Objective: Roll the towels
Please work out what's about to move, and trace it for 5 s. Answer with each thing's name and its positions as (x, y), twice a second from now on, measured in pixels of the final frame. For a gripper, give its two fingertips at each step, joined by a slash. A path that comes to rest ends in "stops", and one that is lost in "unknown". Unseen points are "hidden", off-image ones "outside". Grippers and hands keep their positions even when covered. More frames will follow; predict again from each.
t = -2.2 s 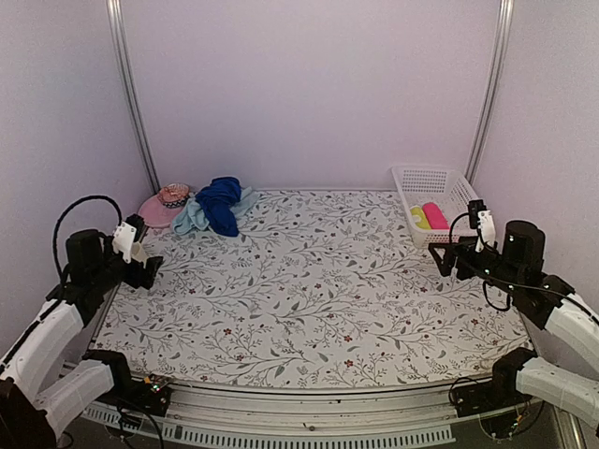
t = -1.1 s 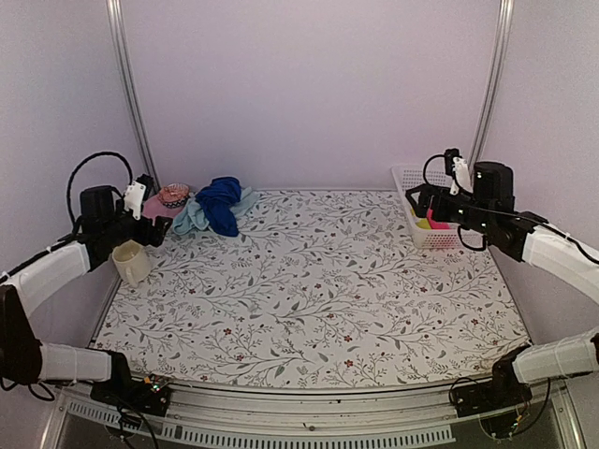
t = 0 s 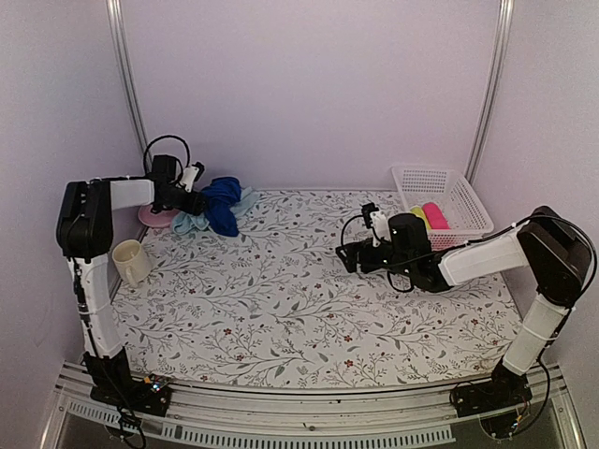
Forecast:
dark blue towel: (220, 204) (220, 204) (222, 205) (240, 222) (248, 260) (247, 262) (249, 263) (270, 267) (301, 275) (312, 280) (323, 285)
robot's left gripper: (191, 199)/(208, 205) (195, 197)/(198, 199) (210, 192)/(210, 192) (221, 180)/(221, 180) (225, 219)/(225, 219) (232, 223)/(232, 223) (233, 224)/(233, 224) (238, 226)/(238, 226) (279, 245)/(283, 264) (263, 272)/(265, 298) (252, 276)/(252, 297)
robot's right gripper: (339, 249)/(367, 242) (338, 249)/(366, 241) (338, 251)/(366, 243) (319, 266)/(345, 249) (275, 291)/(297, 263) (260, 280)/(283, 258) (270, 271)/(270, 271) (332, 239)/(332, 239) (398, 264)/(398, 264) (432, 268)/(432, 268) (436, 271)/(437, 271)

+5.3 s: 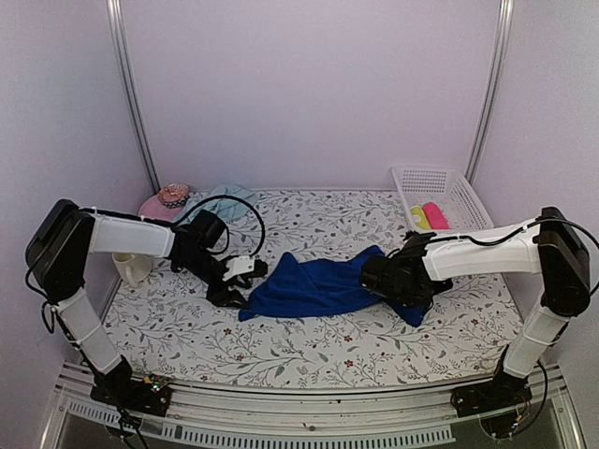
dark blue towel: (330, 288) (330, 288) (330, 288) (327, 282) (324, 276) (312, 283) (297, 307) stops
robot's left gripper: (250, 288)/(248, 307) (248, 293)/(244, 314) (245, 298)/(243, 316) (244, 306)/(243, 312) (238, 267)/(238, 267) (189, 209)/(189, 209) (195, 253)/(195, 253) (191, 254)/(191, 254) (196, 254)/(196, 254) stops
robot's right gripper: (438, 274)/(438, 274) (438, 275)/(438, 275) (437, 275)/(437, 275) (436, 274)/(436, 274) (423, 267)/(423, 267) (400, 229)/(401, 229) (352, 249)/(355, 246) (353, 271)/(368, 260) (359, 290)/(376, 288) (363, 294)/(378, 297) (364, 293)/(370, 295)

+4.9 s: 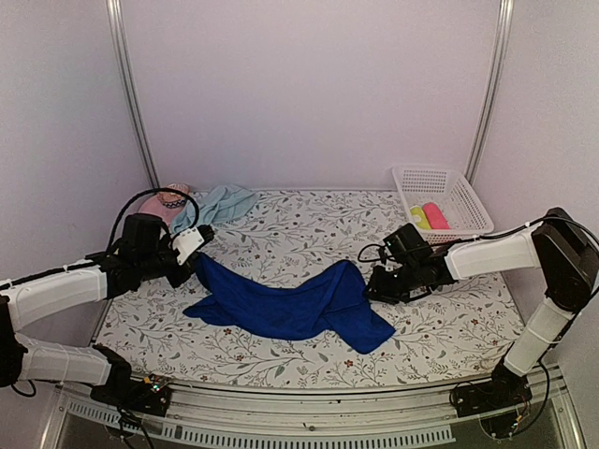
dark blue towel: (297, 308) (297, 308) (302, 260) (327, 268) (324, 298) stops
robot's left gripper: (198, 255)/(198, 255) (198, 256)/(198, 256) (185, 196)/(185, 196) (189, 267)/(189, 267) (233, 314)/(233, 314) (232, 280)/(234, 308) (228, 300)/(229, 319) (229, 295)/(228, 319) (210, 308)/(213, 338) (220, 314)/(222, 337) (224, 324)/(224, 325)
robot's right gripper: (364, 294)/(371, 296) (371, 280)/(371, 280) (406, 195)/(406, 195) (446, 205)/(446, 205) (434, 232)/(434, 232) (432, 234)/(432, 234) (430, 235)/(430, 235) (429, 236)/(429, 236) stops

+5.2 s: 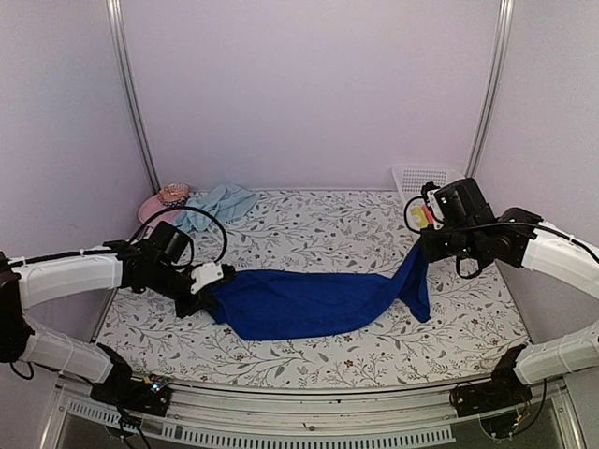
dark blue towel: (321, 298) (313, 259) (291, 258) (297, 289) (295, 279) (288, 270) (284, 267) (283, 272) (283, 283) (283, 287) (283, 288)
robot's left gripper: (217, 305)/(217, 306) (161, 220)/(161, 220) (115, 181)/(115, 181) (173, 246)/(173, 246) (173, 236)/(173, 236) (164, 226)/(164, 226) (162, 229)/(162, 229) (159, 234)/(159, 234) (157, 255)/(157, 255) (155, 268)/(155, 268) (153, 277)/(153, 277)
robot's right gripper: (426, 237)/(426, 237) (436, 217)/(436, 217) (463, 190)/(463, 190) (413, 219)/(413, 219) (406, 217)/(406, 217) (397, 210)/(397, 210) (389, 209)/(389, 209) (405, 224)/(405, 224) (404, 243)/(404, 243) (405, 261)/(405, 261) (411, 269)/(411, 269)

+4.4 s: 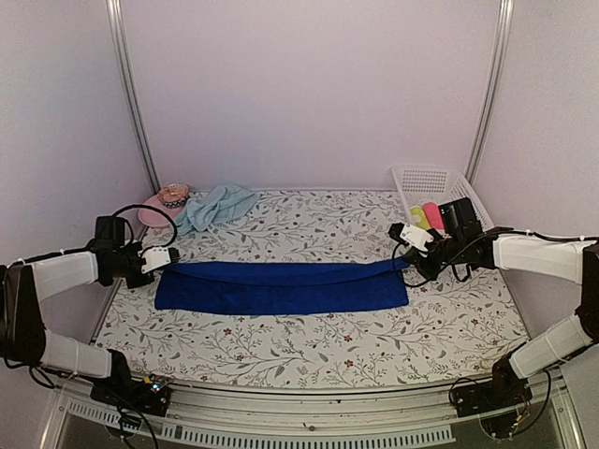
robot's left gripper: (155, 266)/(155, 266) (153, 276)/(153, 276) (155, 287)/(155, 287) (156, 292)/(156, 292) (155, 294)/(155, 294) (154, 291)/(154, 305) (142, 263)/(145, 298) (147, 242)/(159, 272) (156, 242)/(170, 270) (153, 246)/(167, 274) (151, 241)/(165, 269)
robot's right gripper: (404, 259)/(404, 259) (411, 268)/(411, 268) (410, 279)/(410, 279) (410, 284)/(410, 284) (411, 290)/(411, 290) (409, 299)/(413, 286) (411, 297)/(419, 273) (402, 258)/(416, 238) (392, 275)/(411, 255) (395, 273)/(416, 253) (398, 266)/(418, 246)

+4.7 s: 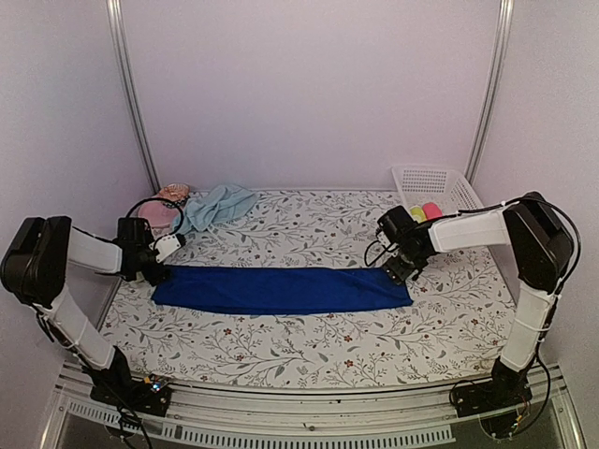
robot's left gripper: (152, 243)/(167, 271) (149, 240)/(164, 268) (142, 222)/(163, 248) (197, 242)/(205, 264) (208, 271)/(212, 284) (206, 272)/(210, 286) (203, 264)/(210, 287) (203, 255)/(212, 288) (198, 256)/(210, 290) (194, 251)/(209, 286) (191, 248)/(207, 282)
robot's right gripper: (397, 272)/(417, 252) (398, 265)/(419, 245) (388, 245)/(418, 226) (341, 238)/(349, 235) (350, 260)/(351, 260) (355, 265)/(355, 265) (355, 259)/(363, 256) (377, 260)/(398, 256) (397, 277)/(417, 279) (390, 274)/(404, 276) (391, 273)/(392, 273)

